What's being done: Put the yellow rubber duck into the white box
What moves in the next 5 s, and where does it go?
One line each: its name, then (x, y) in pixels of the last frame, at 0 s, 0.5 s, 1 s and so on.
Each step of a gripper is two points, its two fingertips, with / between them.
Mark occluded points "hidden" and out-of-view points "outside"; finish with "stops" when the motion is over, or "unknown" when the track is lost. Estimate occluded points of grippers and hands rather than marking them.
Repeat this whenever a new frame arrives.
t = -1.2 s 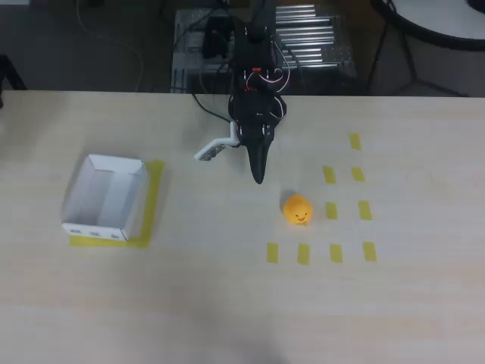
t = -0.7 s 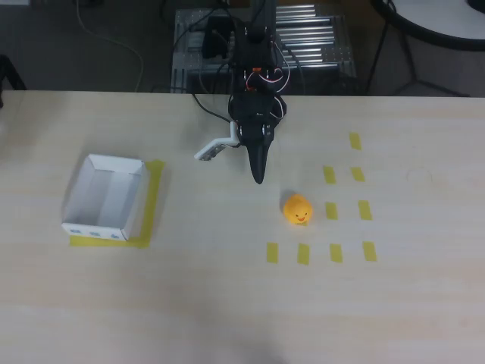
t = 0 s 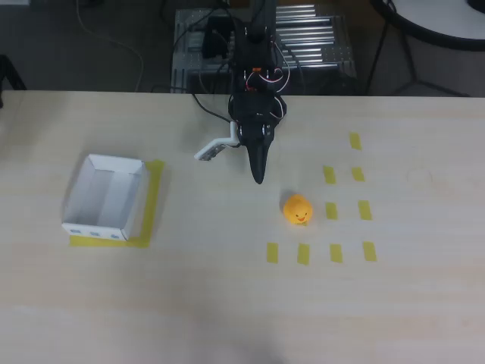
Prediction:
yellow rubber duck: (298, 209) (298, 209) (298, 209) (298, 209) (298, 209) (298, 209) (298, 209) (296, 209) (234, 191) (131, 168) (96, 175)
gripper: (259, 185)/(259, 185) (259, 185)/(259, 185) (259, 185)/(259, 185) (259, 185)/(259, 185) (259, 185)/(259, 185) (254, 184)/(257, 188) (282, 186)/(310, 208) (283, 202)/(295, 212) (263, 209)/(266, 215) (90, 147)/(84, 148) (93, 170)/(87, 173)

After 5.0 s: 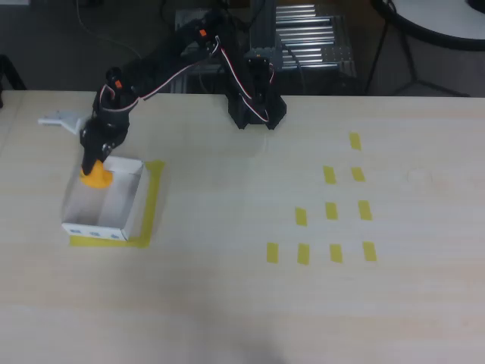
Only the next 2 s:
yellow rubber duck: (96, 175) (101, 193) stops
gripper: (93, 170)/(87, 173) (105, 183)/(95, 196) (140, 141)/(139, 141) (250, 169)/(250, 169) (253, 180)/(252, 181)

